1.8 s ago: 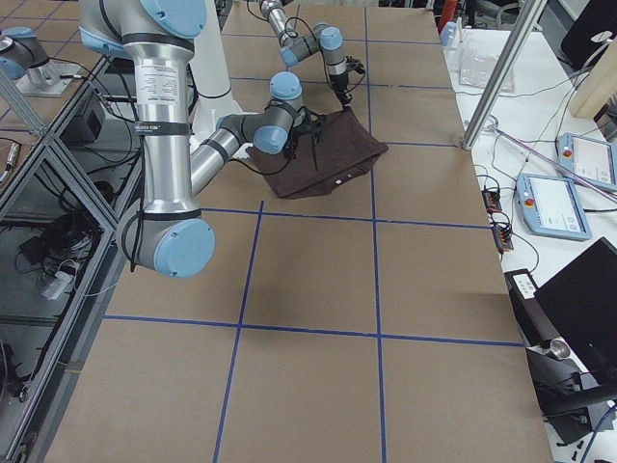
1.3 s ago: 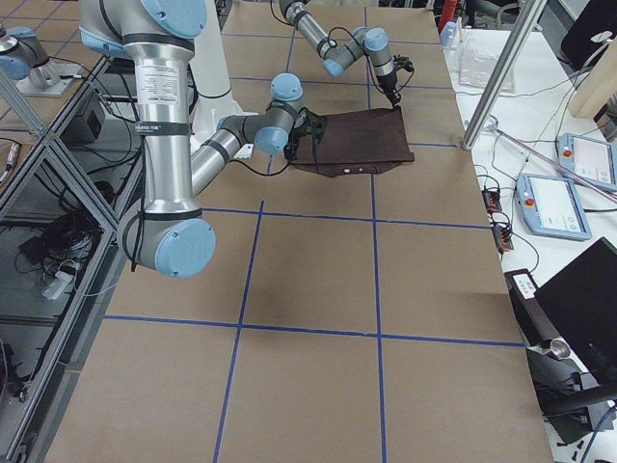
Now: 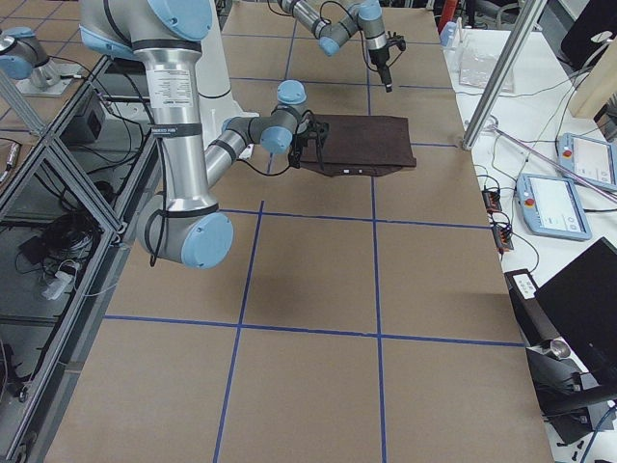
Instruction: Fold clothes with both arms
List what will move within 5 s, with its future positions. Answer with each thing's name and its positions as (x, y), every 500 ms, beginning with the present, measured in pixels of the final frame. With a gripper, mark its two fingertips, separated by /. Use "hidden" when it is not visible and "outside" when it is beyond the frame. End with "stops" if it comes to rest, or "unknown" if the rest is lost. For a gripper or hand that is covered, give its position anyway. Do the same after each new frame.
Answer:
robot's left gripper: (380, 81)/(384, 89) (365, 69)/(368, 77) (363, 68)/(366, 76) (362, 69)/(365, 77) (362, 69)/(365, 77) (361, 70)/(363, 78) (360, 70)/(363, 78) (357, 72)/(360, 80) (317, 99)/(325, 106) (293, 111)/(302, 118) (291, 112)/(300, 120)
robot's right gripper: (304, 147)/(297, 167) (295, 144)/(291, 158) (293, 145)/(290, 158) (294, 151)/(292, 163) (294, 154)/(291, 166) (298, 161)/(295, 172) (297, 176)/(295, 188) (311, 158)/(309, 172) (313, 136)/(311, 153) stops

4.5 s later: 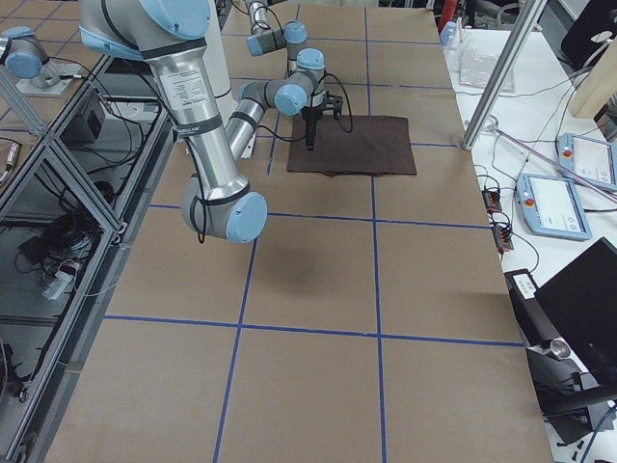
robot's right gripper: (312, 132)/(310, 150) (312, 132)/(310, 150) (312, 132)/(311, 149) (312, 132)/(311, 149) (312, 132)/(311, 149) (312, 132)/(311, 149) (312, 132)/(310, 149) (306, 133)/(299, 149) (307, 139)/(296, 153) (307, 151)/(295, 165) (304, 158)/(291, 171)

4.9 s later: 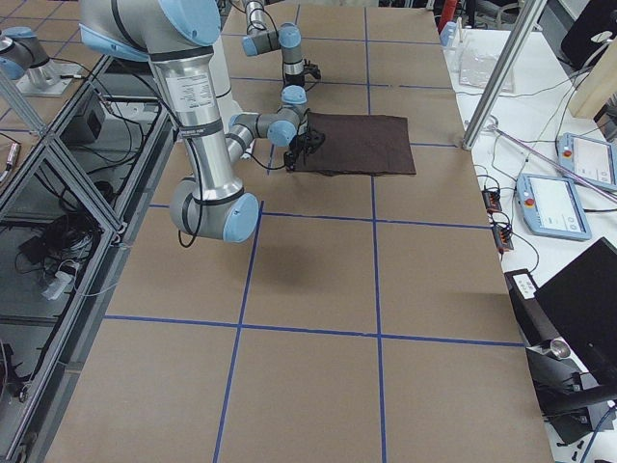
dark brown shirt: (352, 145) (352, 145) (352, 145) (352, 145) (351, 146) (346, 144) (340, 142) (336, 140) (338, 141) (342, 141) (347, 141)
robot's left gripper: (299, 114)/(300, 115) (300, 114)/(301, 114) (301, 114)/(301, 114) (301, 114)/(301, 114) (301, 114)/(301, 114) (301, 114)/(301, 114) (296, 106)/(296, 106) (281, 95)/(281, 95) (291, 92)/(291, 92) (321, 90)/(321, 90) (355, 98)/(355, 99)
robot's right gripper: (304, 157)/(292, 171) (301, 159)/(289, 173) (300, 159)/(289, 172) (298, 160)/(292, 168) (298, 162)/(295, 165) (298, 159)/(298, 160) (296, 150)/(295, 151) (279, 139)/(278, 140) (292, 139)/(291, 140) (323, 140)/(322, 141) (351, 145)/(351, 146)

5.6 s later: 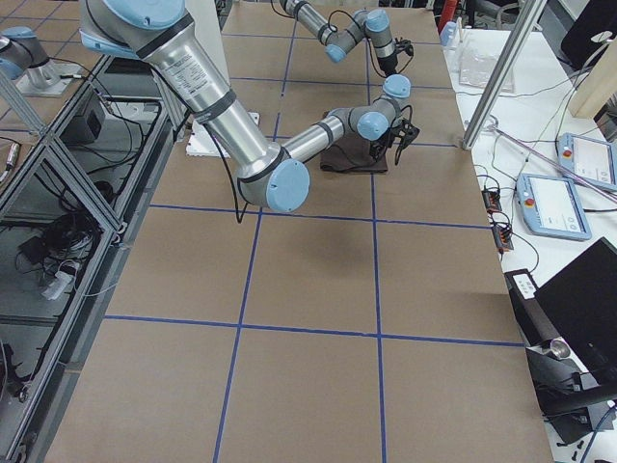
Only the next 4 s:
robot's left gripper: (392, 87)/(397, 95) (393, 68)/(396, 77) (397, 17)/(395, 27) outside outside outside outside/(347, 3) stops
robot's right gripper: (386, 148)/(375, 159) (396, 136)/(381, 151) (408, 163)/(401, 183) (392, 256)/(398, 286) (368, 279)/(376, 312) (345, 285)/(350, 320) (333, 288)/(335, 323) (327, 300)/(326, 335) (333, 305)/(330, 341)

